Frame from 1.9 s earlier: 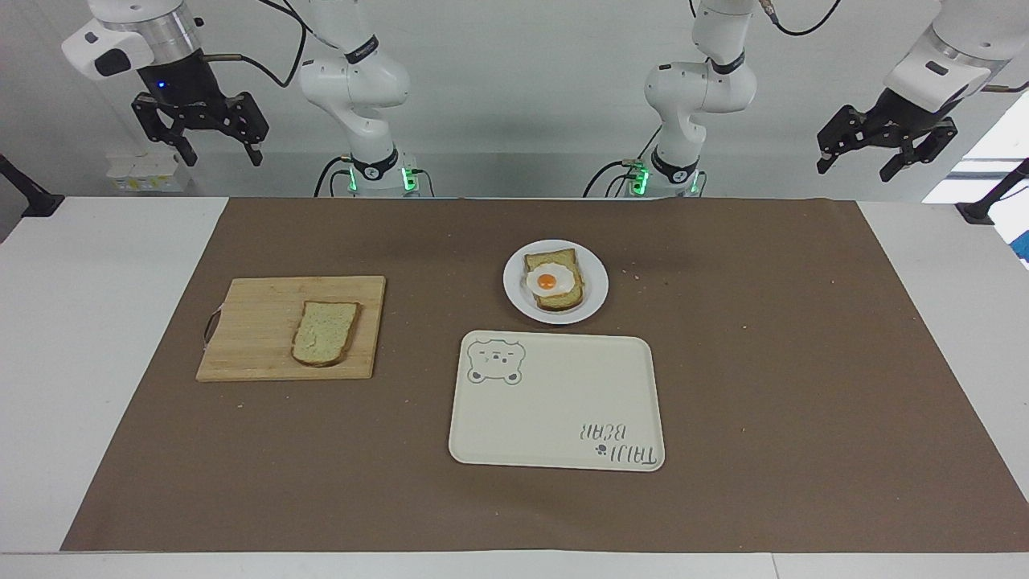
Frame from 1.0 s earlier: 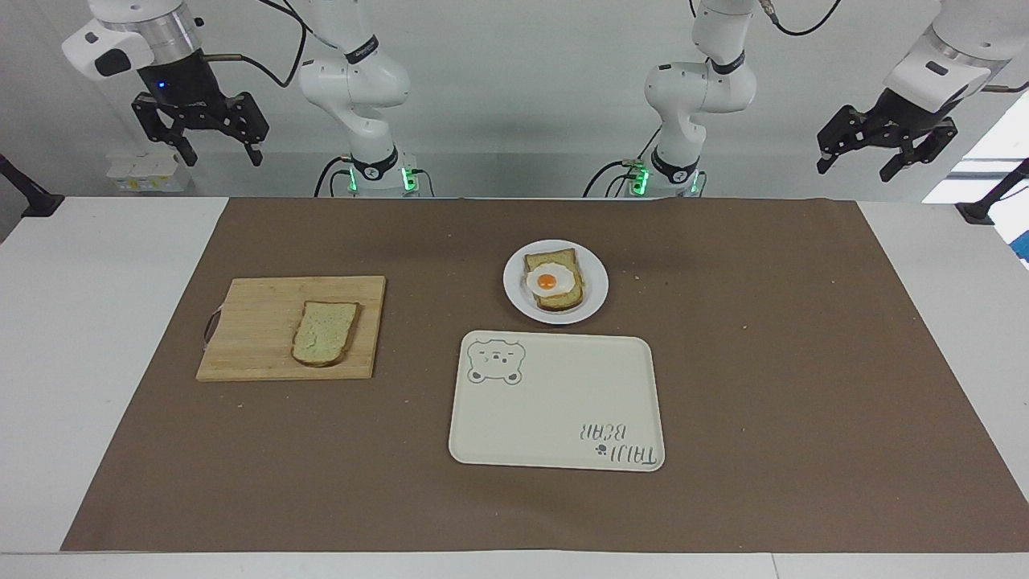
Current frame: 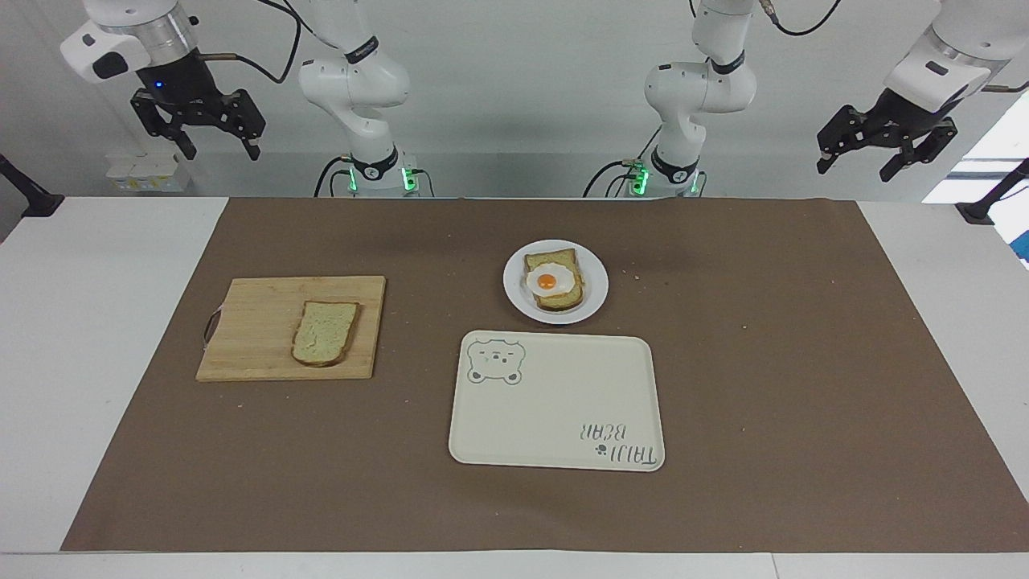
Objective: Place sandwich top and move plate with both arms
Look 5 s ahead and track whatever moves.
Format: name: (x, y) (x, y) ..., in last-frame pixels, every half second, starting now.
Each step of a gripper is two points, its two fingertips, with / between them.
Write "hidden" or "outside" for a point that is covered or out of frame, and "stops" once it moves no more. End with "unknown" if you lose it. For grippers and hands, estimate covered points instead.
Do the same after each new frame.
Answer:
robot's right gripper: (193, 154)/(252, 155) (188, 152)/(247, 154) (190, 154)/(250, 155) (191, 181)/(252, 182) (200, 217)/(259, 218) (217, 271)/(273, 271) (255, 346)/(302, 346) (276, 333)/(316, 335) (289, 333)/(318, 334) (301, 334)/(310, 335) (299, 329)/(302, 329)

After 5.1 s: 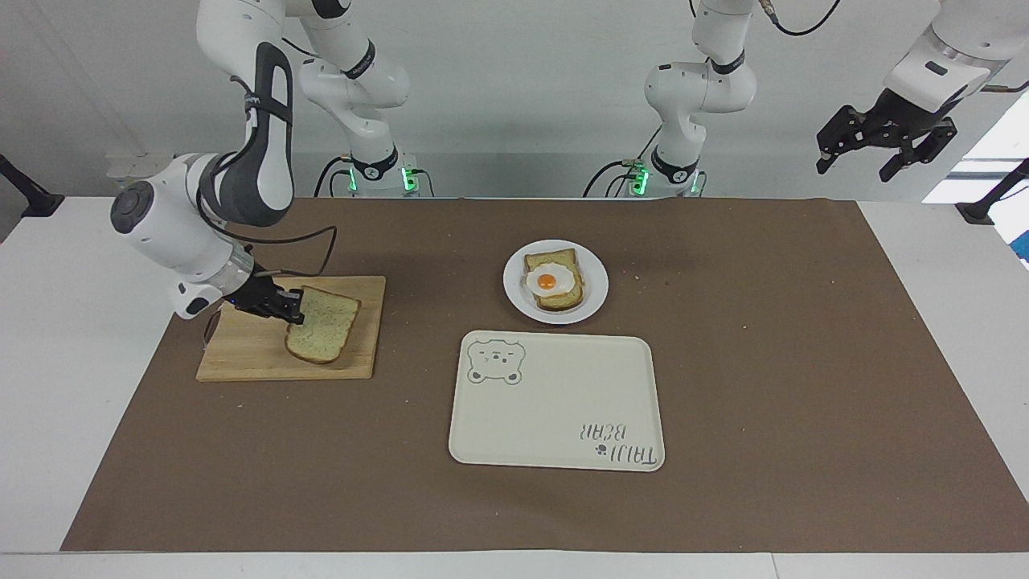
plain bread slice: (323, 325) (346, 274) (447, 281) (506, 274) (547, 269) (556, 276) stops
robot's left gripper: (823, 169)/(882, 175) (824, 169)/(883, 175) (823, 169)/(882, 176) (822, 170)/(880, 177) (820, 170)/(879, 177) (820, 168)/(878, 175) (819, 168)/(877, 175) (808, 169)/(864, 177) (769, 177)/(817, 192) (691, 209)/(723, 228) (627, 233)/(648, 253)
robot's right gripper: (296, 322)/(300, 321) (321, 273)/(324, 272) (421, 278)/(425, 277) (484, 269)/(488, 269) (527, 266)/(530, 265) (533, 276)/(536, 275) (530, 281)/(542, 279) (508, 290)/(549, 282) (429, 315)/(475, 311) (352, 308)/(404, 304) (293, 245)/(349, 245)

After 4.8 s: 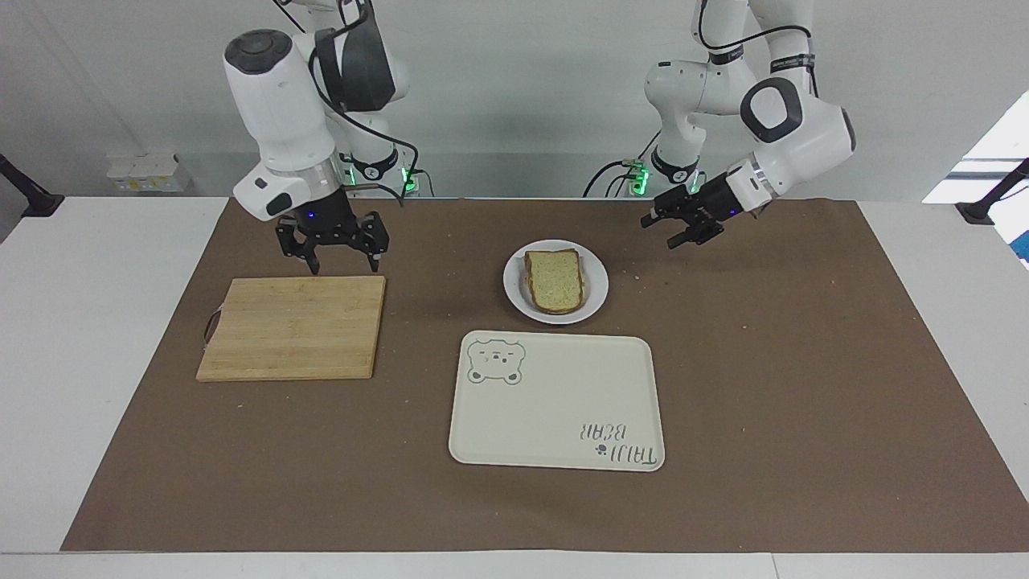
plain bread slice: (555, 280) (555, 280) (555, 280) (555, 280) (555, 280) (555, 280) (556, 266) (554, 271) (556, 278) (568, 299) (577, 334)
round white plate: (556, 281) (556, 281) (556, 281) (556, 281) (556, 281) (556, 281) (552, 275) (551, 276) (553, 280) (566, 302) (576, 336)
bread slice with fried egg: (553, 280) (553, 280) (553, 280) (553, 280) (553, 280) (553, 280) (550, 272) (551, 274) (553, 278) (566, 300) (575, 334)
robot's left gripper: (643, 226)/(668, 246) (612, 245)/(626, 264) (600, 263)/(610, 279) (596, 263)/(604, 280) (593, 264)/(599, 277) (586, 263)/(592, 275) (586, 270)/(586, 271) (586, 271)/(587, 272) (589, 274)/(589, 275) (600, 285)/(601, 286) (615, 316)/(615, 317)
robot's right gripper: (317, 268)/(372, 266) (259, 218)/(317, 219) (241, 217)/(300, 218) (225, 207)/(287, 209) (230, 207)/(292, 208) stops

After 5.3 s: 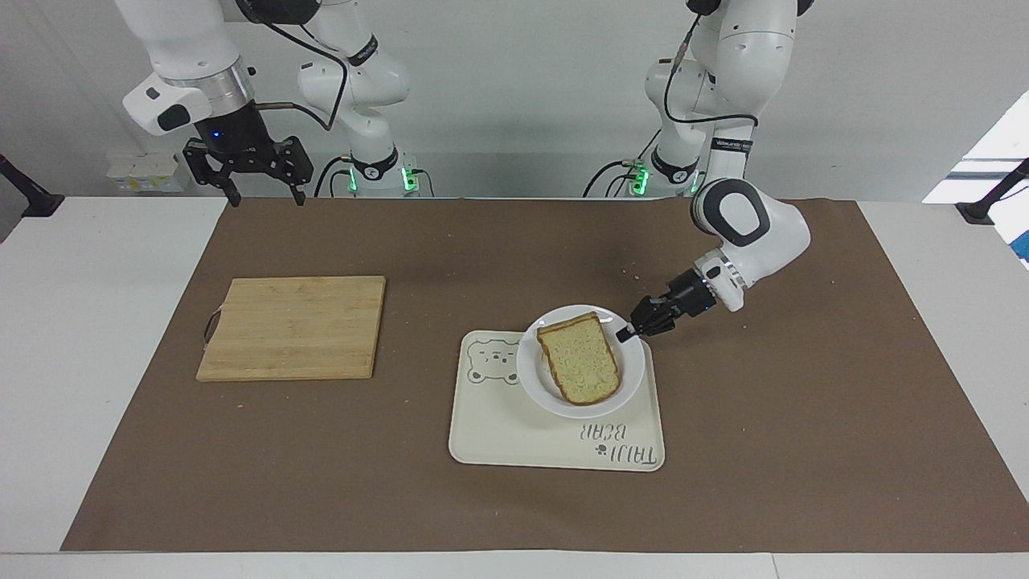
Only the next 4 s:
plain bread slice: (580, 360) (580, 396) stops
round white plate: (580, 362) (584, 397) stops
bread slice with fried egg: (579, 359) (580, 392) stops
robot's left gripper: (619, 339)/(620, 340) (624, 376)/(625, 377) (610, 365)/(630, 375) (672, 344)/(716, 365) (784, 267)/(844, 290) (834, 208)/(900, 225) (845, 195)/(912, 208) (863, 193)/(929, 203) (849, 168)/(912, 180)
robot's right gripper: (239, 202)/(299, 201) (244, 190)/(303, 188) (237, 190)/(296, 188) (237, 190)/(296, 188) (237, 190)/(296, 188) (237, 190)/(296, 188) (238, 190)/(296, 188) (237, 189)/(296, 188) (219, 190)/(281, 186)

